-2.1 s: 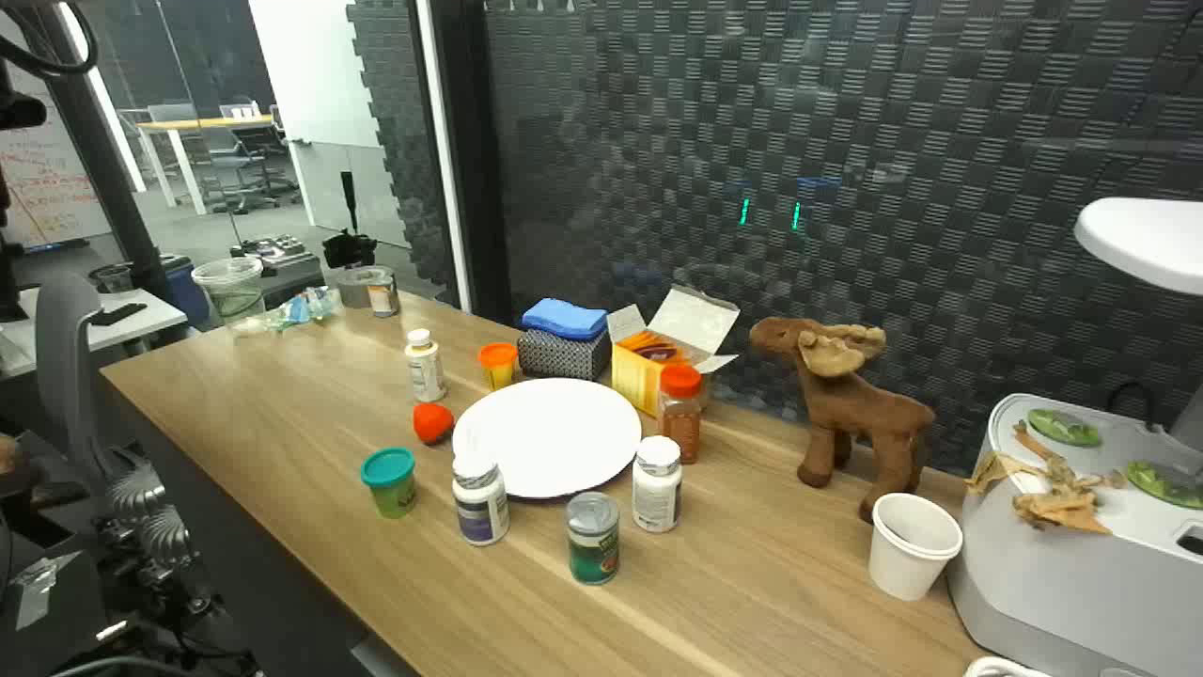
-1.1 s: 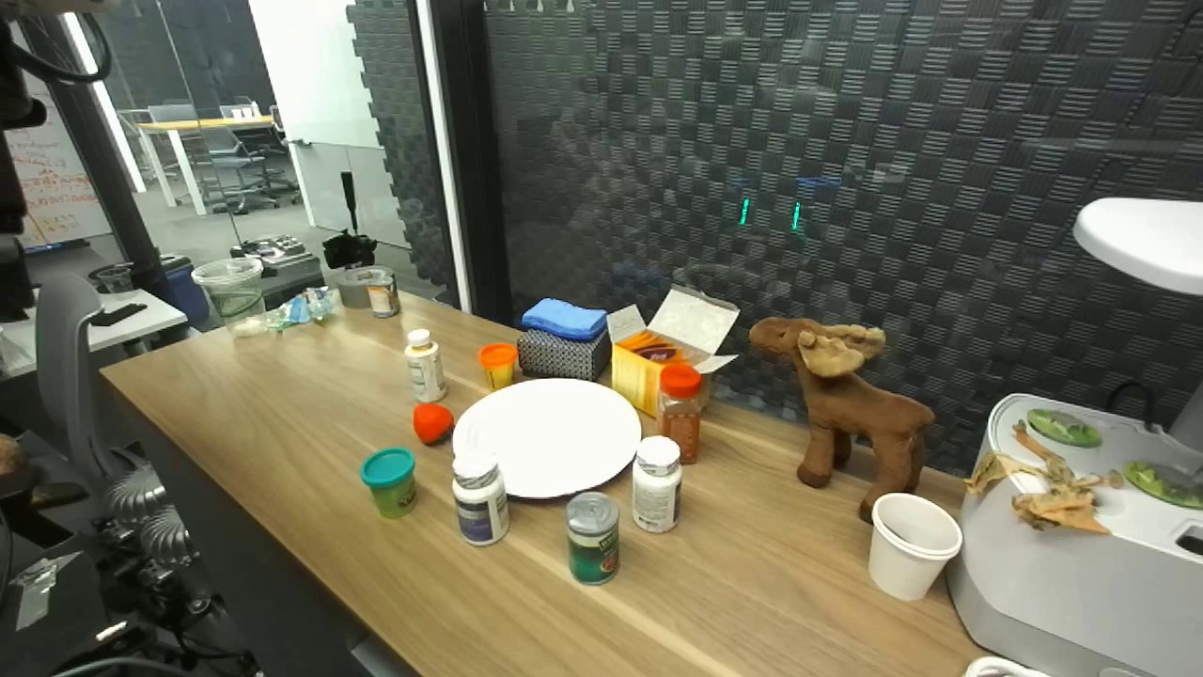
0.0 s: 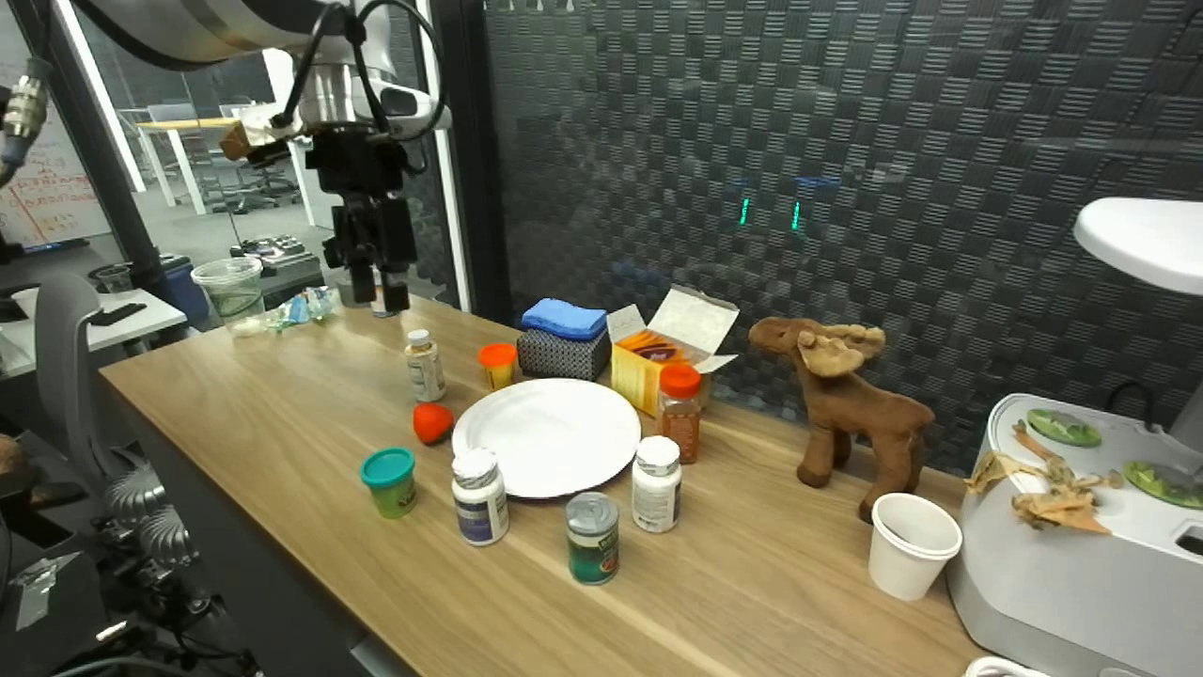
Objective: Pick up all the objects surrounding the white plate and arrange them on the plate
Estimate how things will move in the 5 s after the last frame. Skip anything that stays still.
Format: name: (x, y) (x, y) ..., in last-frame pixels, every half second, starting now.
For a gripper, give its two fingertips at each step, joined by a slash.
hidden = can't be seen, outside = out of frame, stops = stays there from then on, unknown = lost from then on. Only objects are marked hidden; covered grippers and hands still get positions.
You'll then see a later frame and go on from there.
yellow tub with orange lid: (498, 365) (498, 365) (498, 365) (498, 365) (498, 365) (498, 365) (500, 359) (504, 351) (513, 359) (554, 407) (566, 408)
gripper: (400, 309)/(369, 302) (439, 330)/(416, 315) (465, 343)/(445, 327) (480, 355)/(461, 337) (486, 370)/(468, 351) (497, 374)/(479, 356) (502, 371)/(491, 360) (505, 349)/(494, 341) (512, 366)/(502, 358) (550, 419)/(540, 407) (582, 414)/(572, 399)

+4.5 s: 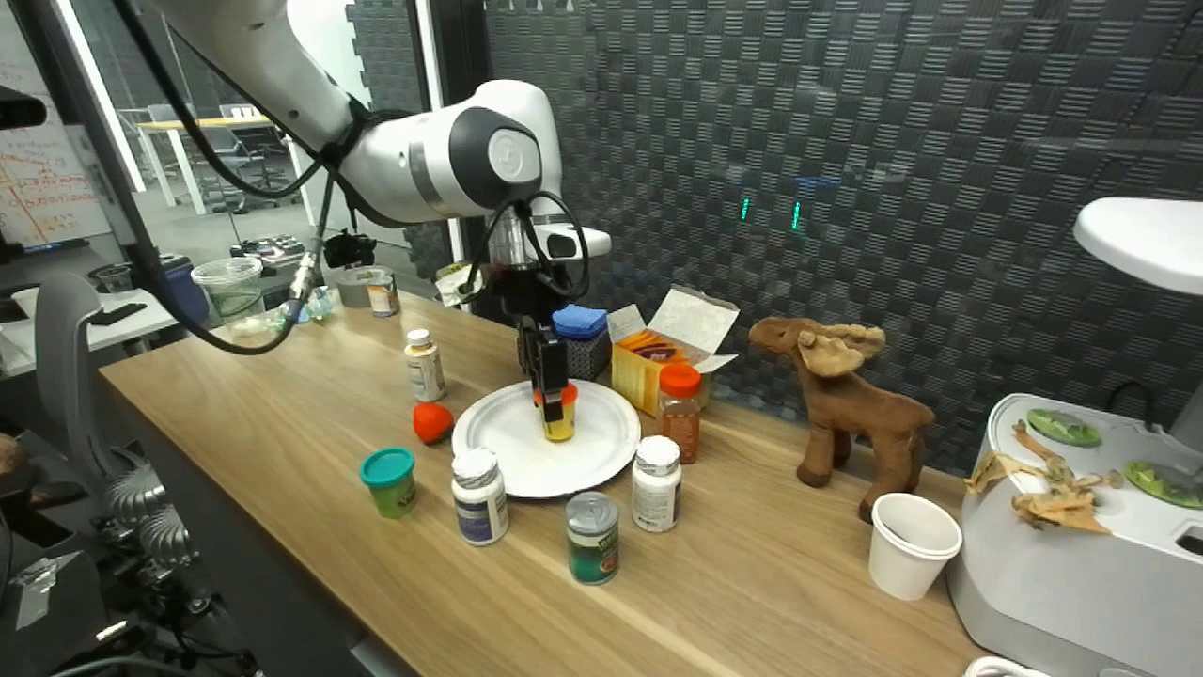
yellow tub with orange lid: (556, 410) (567, 408) (577, 406) (584, 404) stops
gripper: (554, 420)/(544, 407) (581, 413)/(572, 398) (579, 418)/(570, 403) (581, 416)/(573, 401) (589, 415)/(581, 399) (587, 412)/(575, 391) (547, 340)/(528, 322) (464, 290)/(441, 275) (425, 323)/(397, 306) (418, 336)/(386, 319) (424, 346)/(397, 332)

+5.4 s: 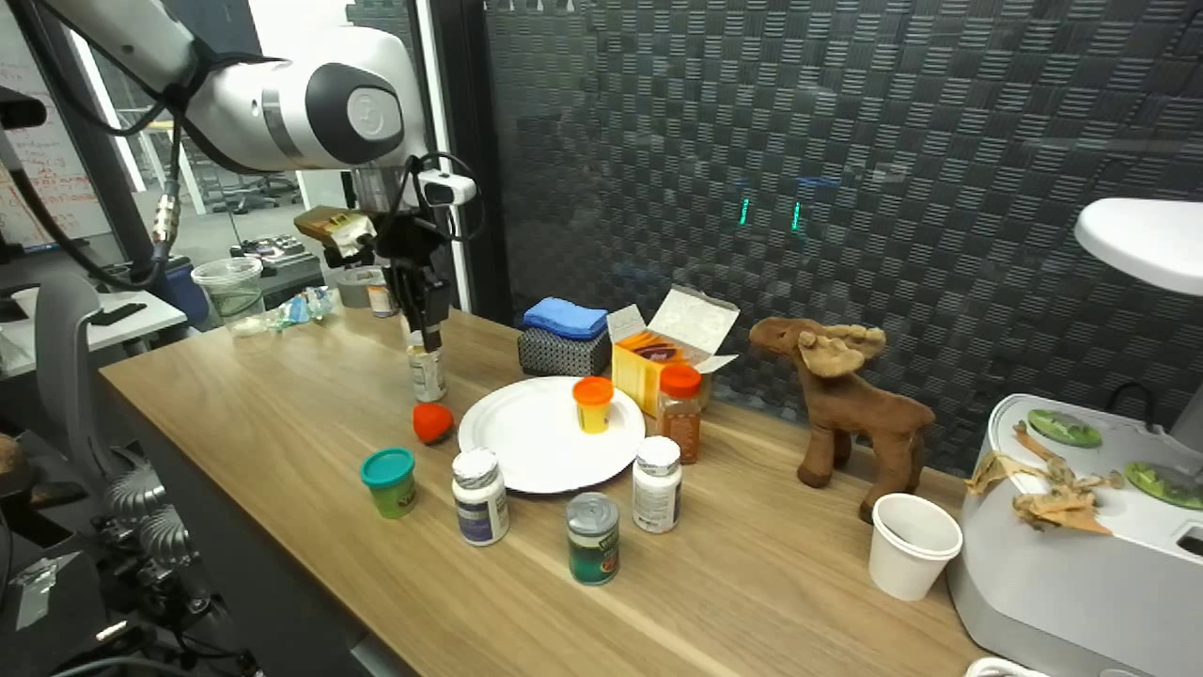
small white bottle with yellowish label: (425, 367) (437, 355) (483, 346) (491, 396) (530, 387) (551, 384) stops
gripper: (435, 347)/(422, 340) (443, 331)/(433, 325) (489, 321)/(481, 315) (500, 370)/(493, 363) (535, 361)/(529, 354) (559, 360)/(553, 351) (563, 363)/(558, 353) (552, 341)/(531, 324) (528, 312)/(499, 298) (512, 302)/(481, 297) (453, 328)/(423, 321)

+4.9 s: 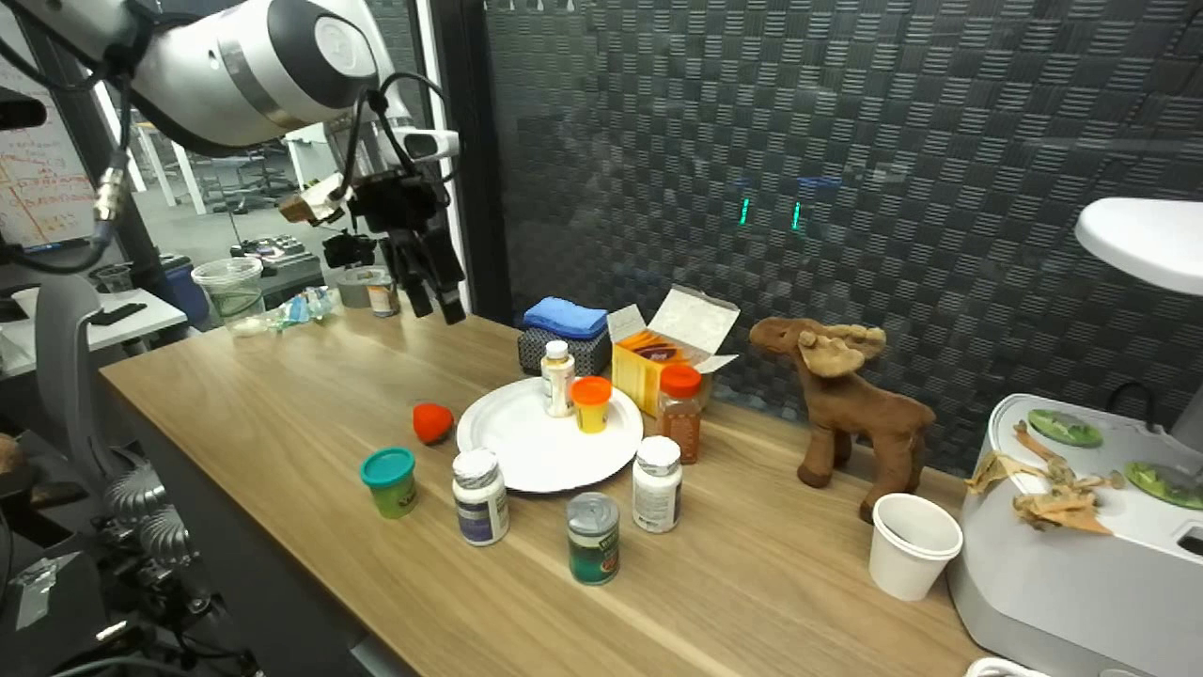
yellow tub with orange lid: (590, 404) (590, 404) (590, 404) (593, 404) (601, 399) (617, 397) (615, 402) (618, 402) (618, 402) (609, 413) (605, 395)
small white bottle with yellowish label: (558, 380) (558, 380) (558, 380) (561, 380) (571, 372) (587, 372) (585, 377) (586, 378) (586, 378) (586, 383) (579, 372)
red toy strawberry: (432, 423) (432, 423) (432, 423) (442, 417) (453, 385) (470, 384) (456, 405) (488, 393) (528, 391) (539, 397) (538, 397)
white paper plate: (551, 434) (551, 434) (551, 434) (552, 434) (558, 419) (574, 418) (575, 429) (577, 431) (577, 431) (568, 435) (566, 421)
gripper: (459, 319)/(429, 314) (427, 402)/(398, 381) (425, 432)/(392, 409) (436, 438)/(420, 427) (447, 397)/(434, 389) (468, 389)/(455, 382) (450, 418)/(435, 409) (478, 406)/(464, 398) (523, 403)/(512, 394) (535, 405)/(525, 396) (532, 407)/(520, 397)

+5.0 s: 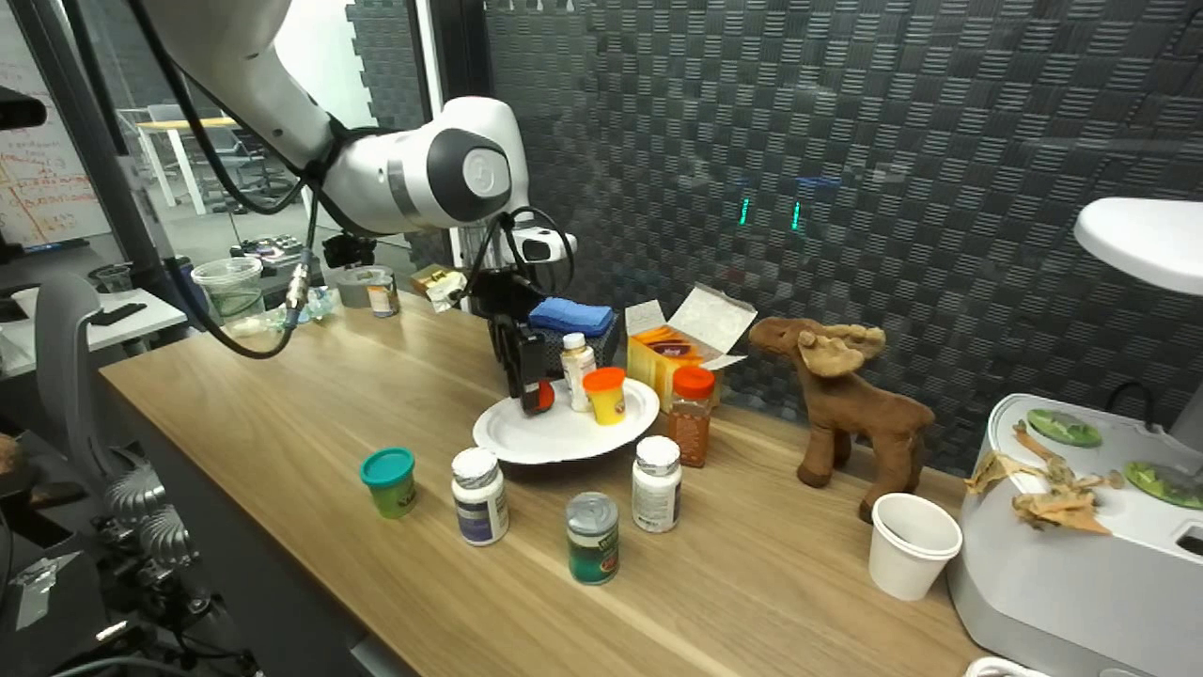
green tub with teal lid: (391, 481) (391, 481) (391, 481) (391, 481) (391, 481) (391, 481) (391, 481) (391, 481) (434, 444) (487, 396) (526, 411)
gripper: (532, 407)/(520, 397) (534, 380)/(513, 364) (501, 352)/(496, 333) (411, 401)/(430, 366) (373, 459)/(405, 411) (361, 485)/(395, 430) (374, 497)/(405, 445) (386, 489)/(404, 456) (409, 451)/(426, 421) (487, 396)/(493, 372) (539, 416)/(537, 393)

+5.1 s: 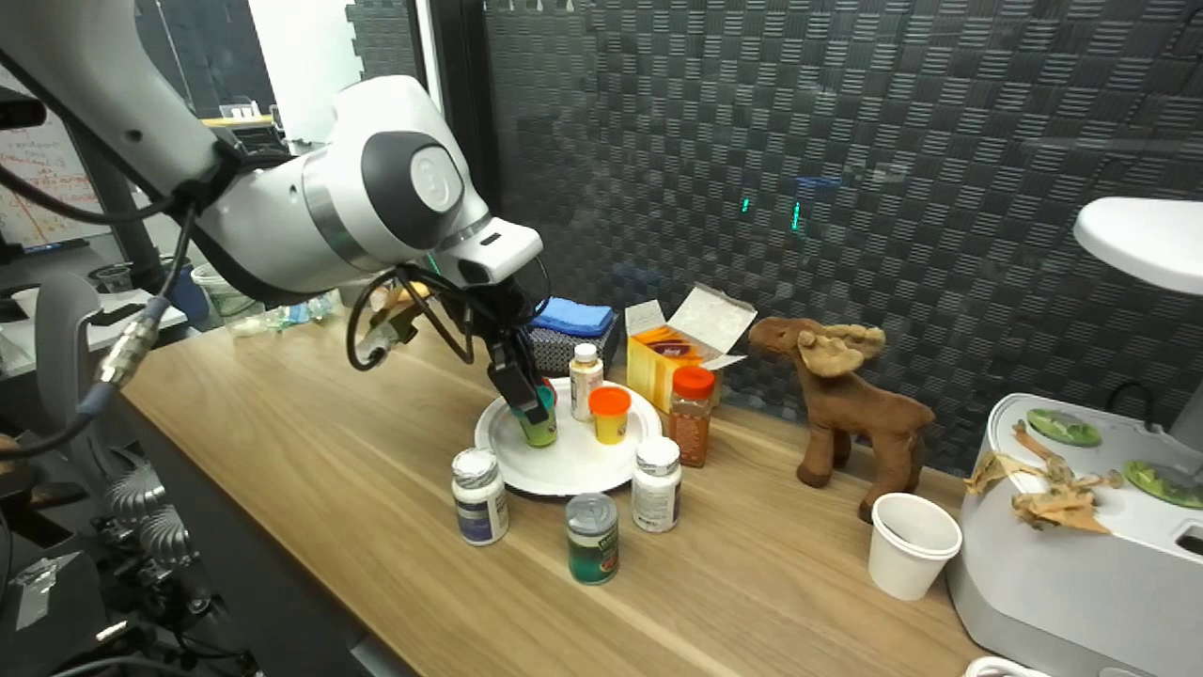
yellow tub with orange lid: (609, 414) (606, 414) (592, 418) (592, 411) (592, 405) (592, 404) (592, 404) (585, 405) stops
green tub with teal lid: (536, 416) (522, 404) (509, 395) (500, 402) (490, 409) (502, 406) (517, 402) (511, 391) (501, 386) (484, 393) (474, 397)
white paper plate: (568, 436) (565, 436) (553, 436) (553, 432) (553, 427) (553, 427) (553, 427) (546, 426) stops
gripper: (540, 418)/(538, 395) (527, 408)/(524, 384) (513, 401)/(507, 378) (489, 411)/(483, 390) (474, 426)/(471, 406) (477, 430)/(478, 409) (498, 418)/(502, 395) (489, 403)/(497, 377) (479, 397)/(492, 369) (456, 397)/(473, 369) (449, 414)/(469, 386)

